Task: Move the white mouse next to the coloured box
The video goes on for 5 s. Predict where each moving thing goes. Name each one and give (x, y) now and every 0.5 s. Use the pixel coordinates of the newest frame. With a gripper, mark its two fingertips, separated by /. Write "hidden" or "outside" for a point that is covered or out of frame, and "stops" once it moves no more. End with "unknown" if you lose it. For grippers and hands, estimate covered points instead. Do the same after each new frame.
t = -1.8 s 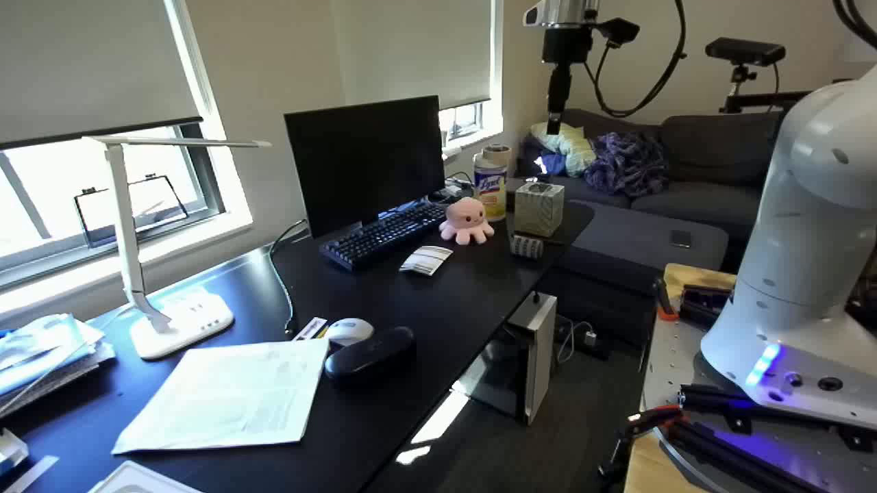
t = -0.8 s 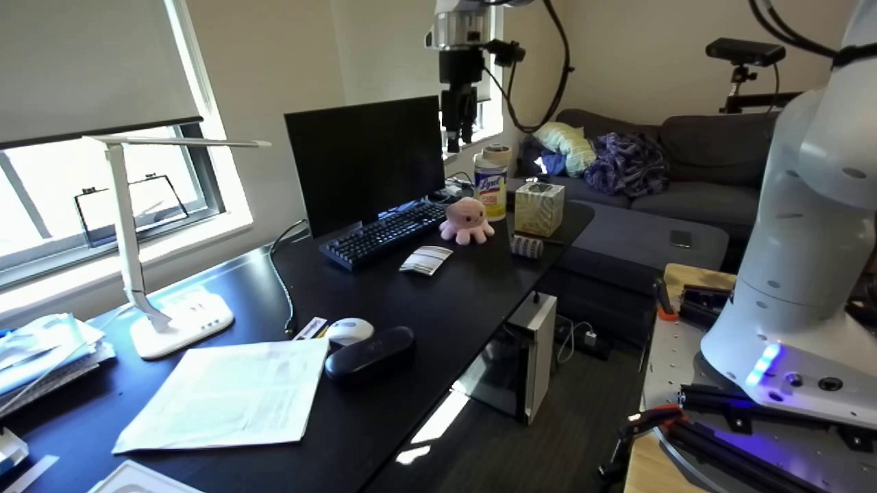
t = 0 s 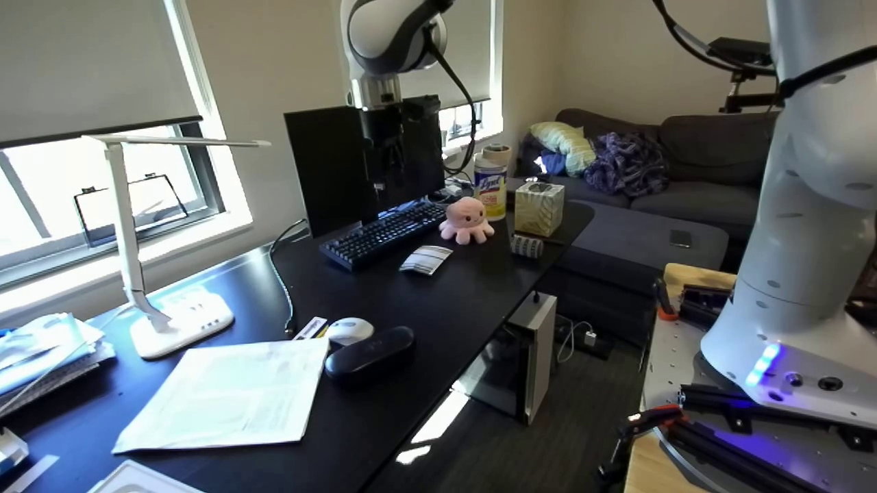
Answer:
gripper: (400, 188)/(386, 201) (400, 186)/(386, 199) (394, 215)/(381, 230) (367, 260)/(351, 278) (347, 283)/(327, 302) (344, 298)/(323, 320) (358, 305)/(338, 332) (353, 317)/(331, 345) (344, 322)/(328, 340) (339, 323)/(335, 327) (341, 313)/(324, 331)

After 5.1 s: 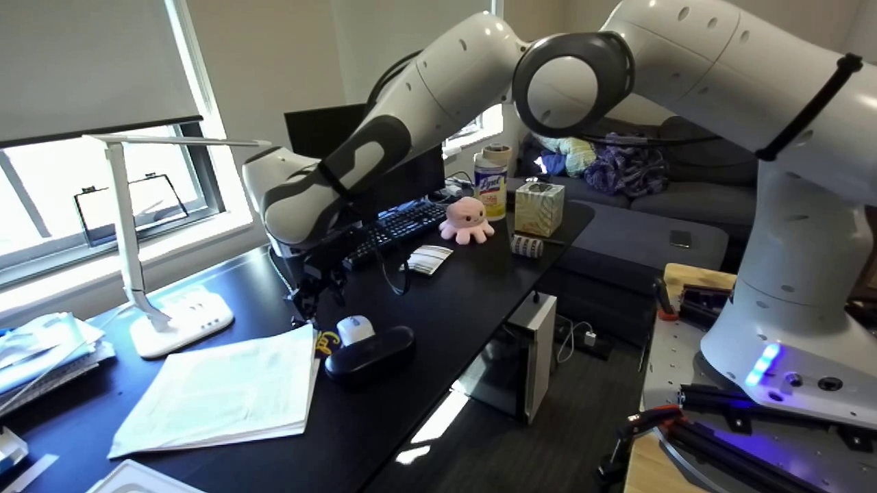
white computer mouse: (356, 330) (356, 330) (356, 330) (356, 330) (356, 330) (356, 330) (357, 330) (358, 329) (360, 291) (389, 235) (397, 222)
gripper: (342, 307)/(321, 327) (333, 296)/(298, 319) (338, 324)/(292, 343) (370, 314)/(326, 334) (387, 305)/(348, 323) (383, 319)/(344, 334) (377, 327)/(341, 339) (373, 330)/(346, 339) (376, 295)/(352, 304) (406, 233)/(389, 243) (414, 220)/(399, 230)

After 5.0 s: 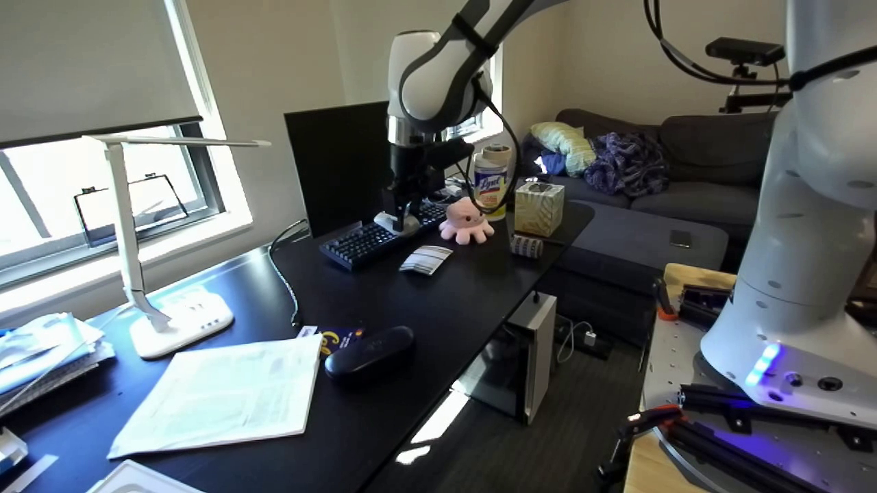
white computer mouse: (397, 222) (435, 212) (523, 194) (559, 184) (556, 193) (545, 208) (538, 221) (533, 231) (530, 234) (528, 238) (529, 242)
gripper: (414, 220)/(399, 230) (445, 210)/(432, 221) (537, 190)/(528, 202) (579, 177)/(572, 189) (570, 187)/(562, 198) (555, 203)/(550, 214) (546, 217)/(541, 227) (543, 227)/(540, 237) (538, 232)/(535, 242) stops

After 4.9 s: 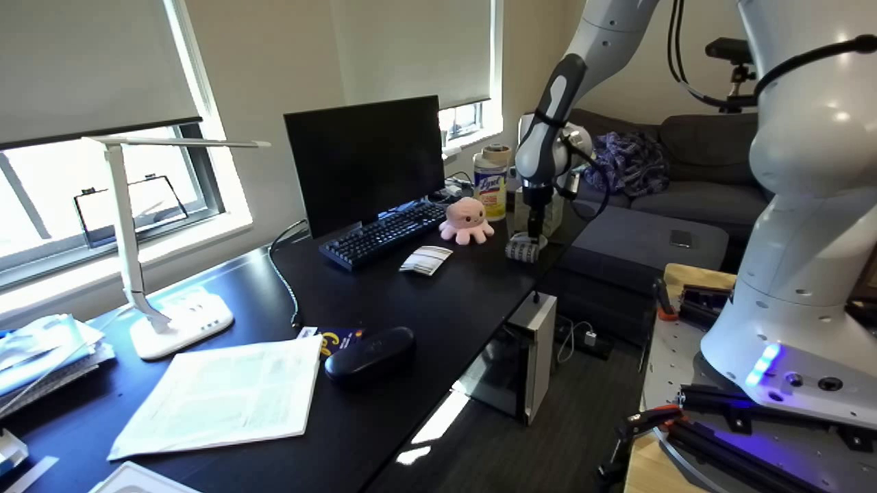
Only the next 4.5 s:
gripper: (539, 236)/(536, 246) (539, 241)/(535, 250) (540, 244)/(536, 254) (537, 247)/(534, 257) (546, 241)/(540, 251) (548, 239)/(542, 248) (543, 242)/(537, 251) (539, 241)/(533, 250) (540, 237)/(531, 251) (549, 204)/(538, 218)

